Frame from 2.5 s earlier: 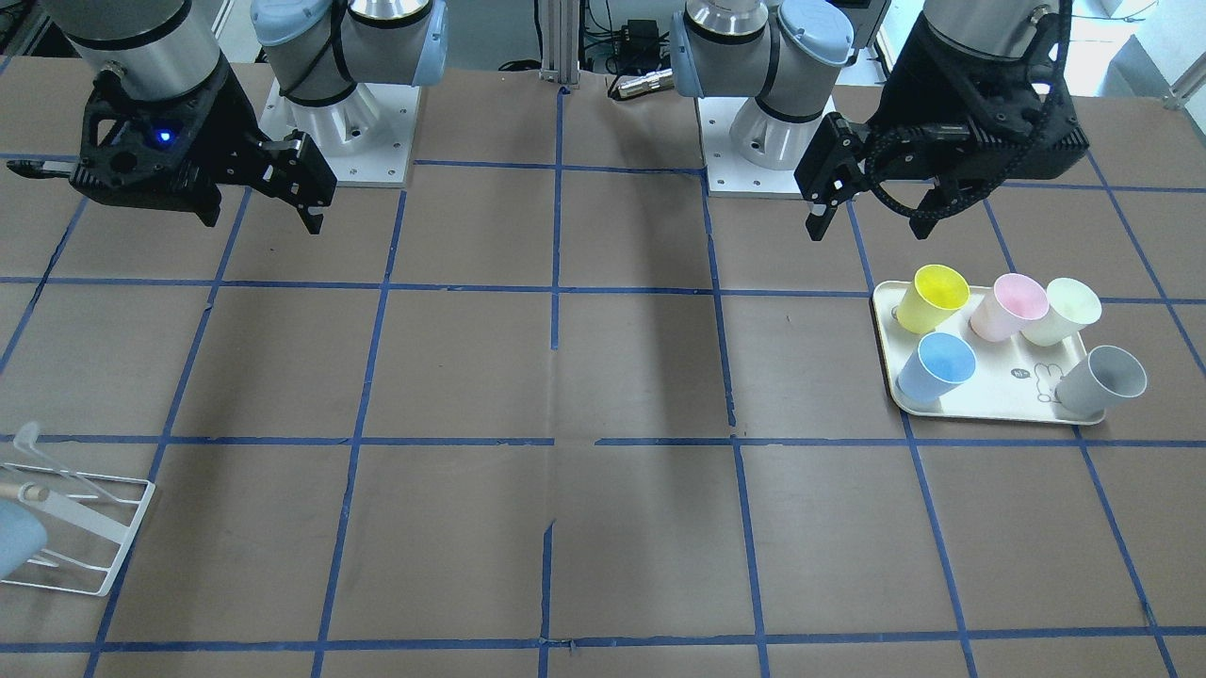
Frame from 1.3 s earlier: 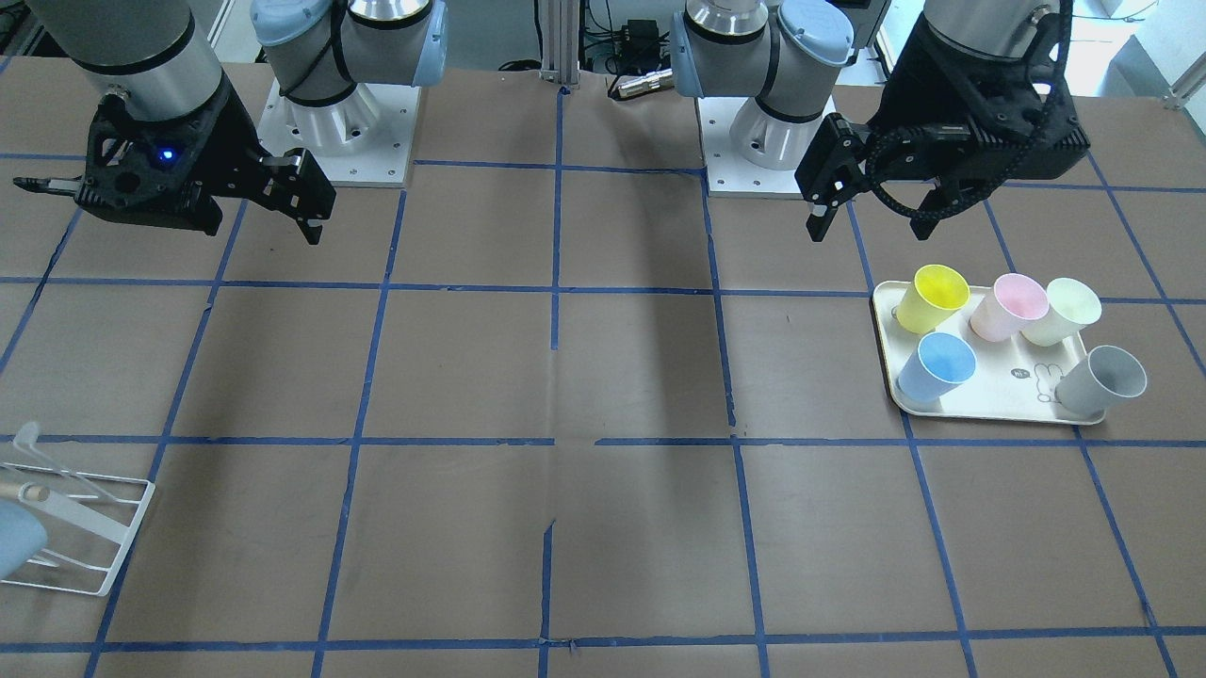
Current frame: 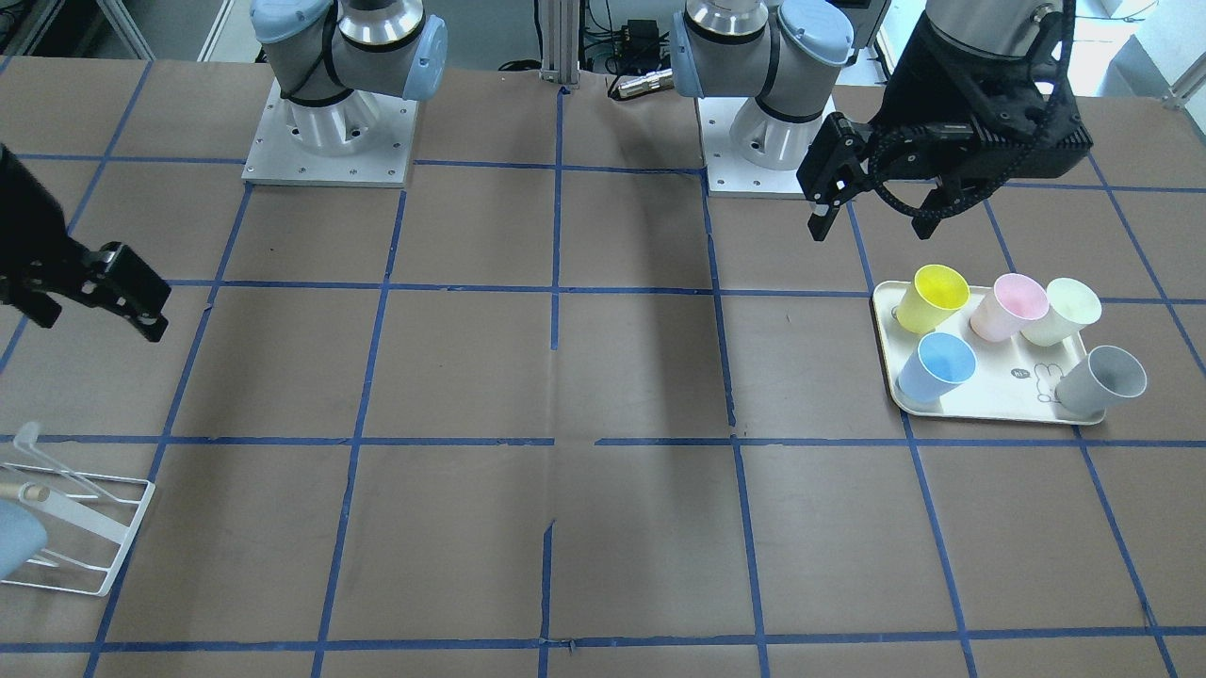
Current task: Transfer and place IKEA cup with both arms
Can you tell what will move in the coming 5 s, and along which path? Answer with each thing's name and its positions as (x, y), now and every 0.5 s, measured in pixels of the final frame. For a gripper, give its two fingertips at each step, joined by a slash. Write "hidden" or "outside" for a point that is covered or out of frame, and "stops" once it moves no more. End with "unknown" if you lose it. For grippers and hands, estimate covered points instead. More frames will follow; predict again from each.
robot's right gripper: (162, 332)/(63, 320) (66, 399)/outside outside outside outside outside outside (3, 587)/outside (6, 584)/outside (2, 583)/outside outside

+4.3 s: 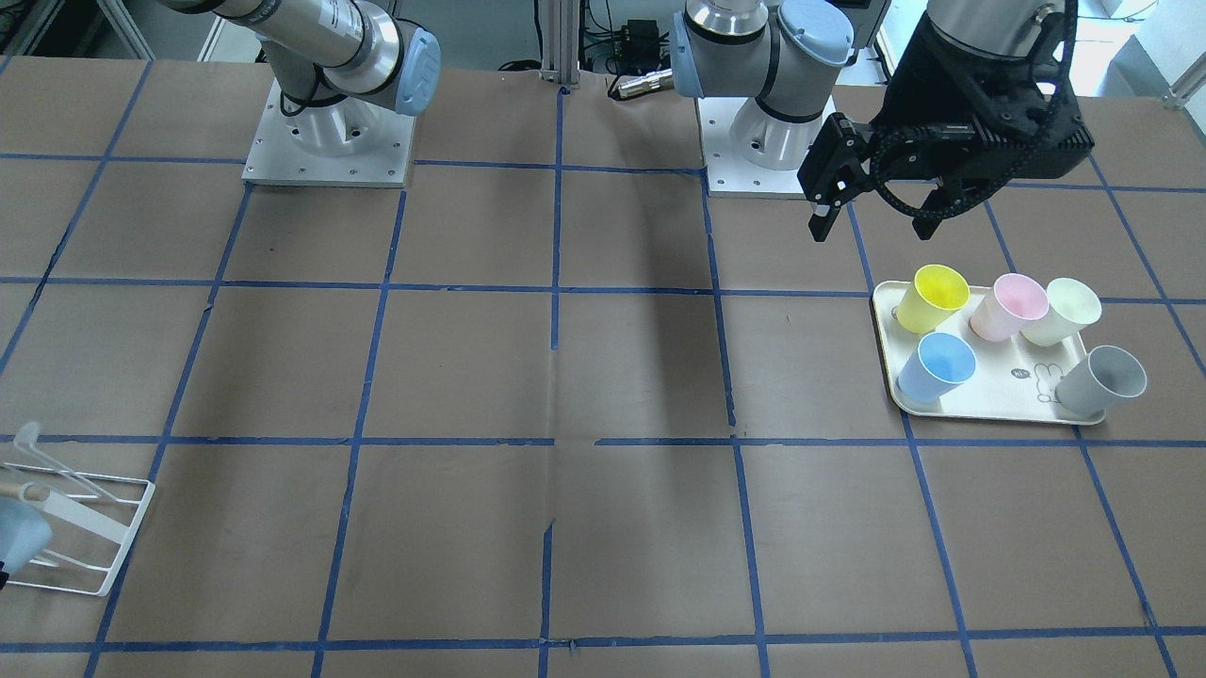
light blue cup: (9, 535) hidden hidden hidden hidden hidden hidden (501, 435) (551, 360) (618, 261) (658, 219)
robot's left gripper: (915, 233)/(821, 235) (915, 233)/(821, 235) (915, 233)/(821, 235) (915, 233)/(821, 235) (918, 233)/(823, 234) (942, 232)/(853, 233) (944, 241)/(881, 232) (934, 231)/(913, 187) (897, 257)/(896, 192) (857, 284)/(832, 203) (840, 276)/(800, 182)
robot's right gripper: (4, 583)/outside outside outside outside outside (85, 556)/(27, 542) (293, 504)/(234, 496) (455, 473)/(407, 462) (560, 398)/(527, 390) (606, 282)/(578, 281) (646, 252)/(617, 249)

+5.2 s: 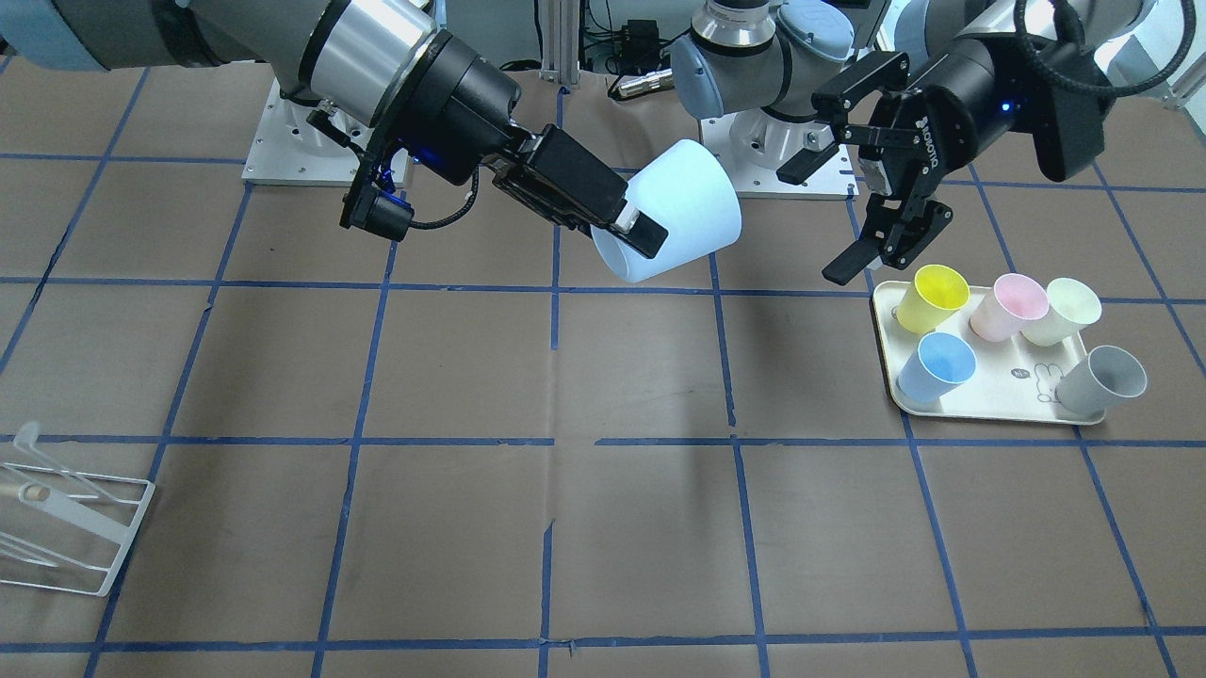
robot's left gripper: (828, 276)/(786, 184) (808, 277)/(764, 188) (792, 282)/(746, 191) (762, 280)/(714, 189) (735, 285)/(687, 194) (739, 296)/(689, 203) (740, 306)/(697, 229) (733, 302)/(699, 245) (730, 300)/(699, 247) (713, 273)/(699, 249) (703, 260)/(689, 235)

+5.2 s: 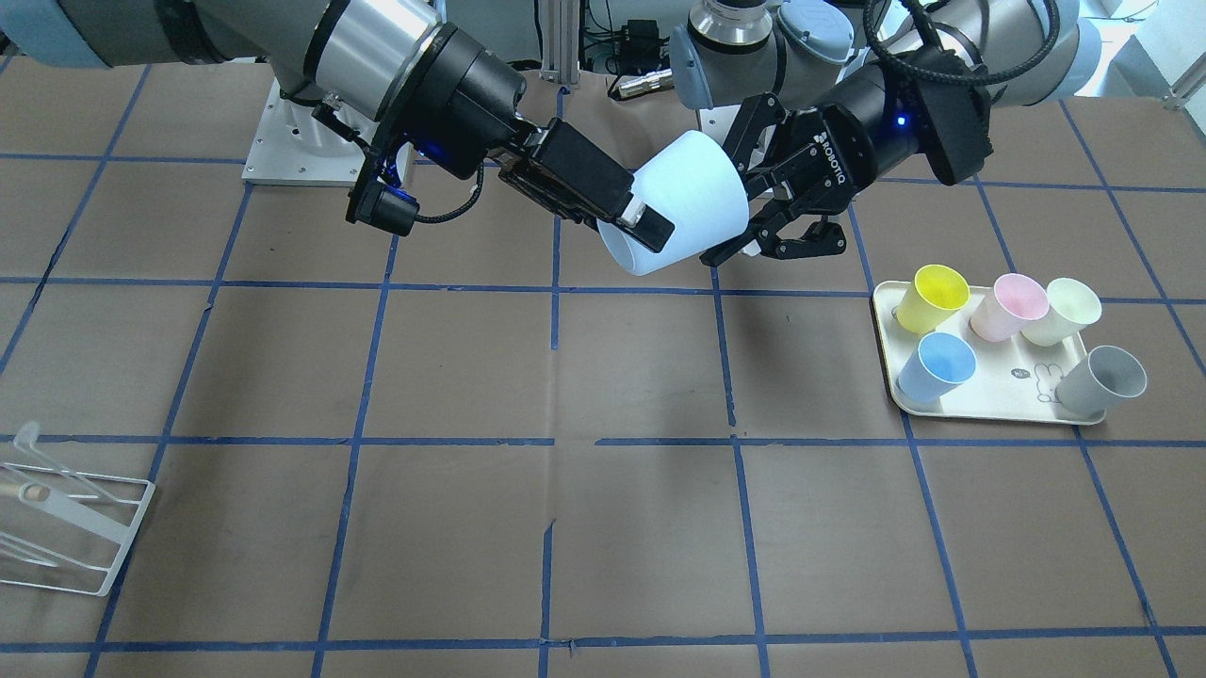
light blue cup: (675, 202) (661, 217) (685, 217) (744, 237) (837, 279) (929, 321) (988, 325) (1044, 328) (1035, 352) (1031, 368) (1035, 369)
robot's left gripper: (703, 259)/(689, 235) (704, 253)/(693, 235) (704, 240)/(702, 237) (792, 269)/(790, 266) (881, 314)/(878, 313) (971, 316)/(969, 316) (1078, 313)/(1074, 313) (1082, 332)/(1080, 332) (1084, 359)/(1081, 358) (1074, 368)/(1045, 358) (1129, 356)/(1061, 337)
robot's right gripper: (660, 240)/(631, 236) (656, 236)/(617, 232) (633, 252)/(600, 243) (559, 286)/(543, 270) (418, 338)/(432, 316) (416, 376)/(396, 366) (399, 367)/(334, 354) (342, 293)/(257, 279) (329, 252)/(241, 240) (319, 235)/(228, 227) (318, 230)/(227, 223)

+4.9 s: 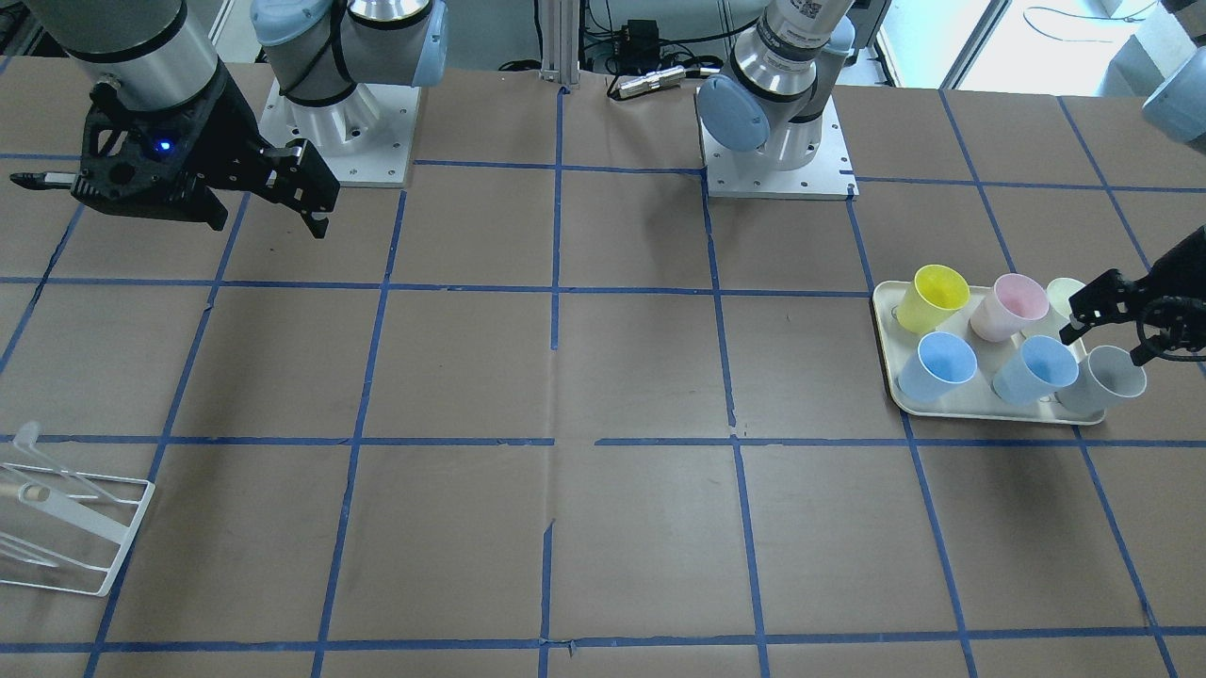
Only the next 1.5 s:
robot's left gripper: (1125, 359)/(1062, 341) (1042, 342)/(965, 328) (929, 278)/(844, 270) (926, 246)/(834, 247)

